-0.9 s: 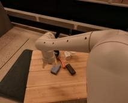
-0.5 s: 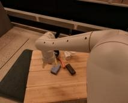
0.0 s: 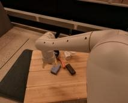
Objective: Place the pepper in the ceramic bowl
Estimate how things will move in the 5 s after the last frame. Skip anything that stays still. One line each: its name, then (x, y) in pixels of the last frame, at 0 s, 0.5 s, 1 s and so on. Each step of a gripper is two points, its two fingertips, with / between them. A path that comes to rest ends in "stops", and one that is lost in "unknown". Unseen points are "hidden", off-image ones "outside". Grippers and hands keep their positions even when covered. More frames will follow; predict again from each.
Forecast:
robot's right gripper: (45, 68)/(57, 66) (45, 68)/(57, 66) (45, 68)/(57, 66) (45, 66)/(58, 65) (52, 57)/(64, 57) (54, 57)/(66, 57) (62, 60)/(71, 58) (63, 60)/(72, 58) (64, 60)/(74, 58) (62, 61)/(70, 57) (59, 62)/(68, 59)

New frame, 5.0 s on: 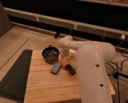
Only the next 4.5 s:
red pepper: (62, 63) (62, 63) (63, 63) (63, 61) (63, 59) (61, 54) (59, 49) (56, 49) (54, 49) (50, 51)
robot's right gripper: (59, 62)/(68, 59) (59, 62)/(68, 60) (61, 62)/(65, 61) (62, 61)/(63, 61) (64, 53)/(65, 53) (62, 47)/(63, 47) (57, 48)/(58, 47) (57, 48)/(58, 48) (52, 48)/(53, 48) (48, 52)/(50, 51)

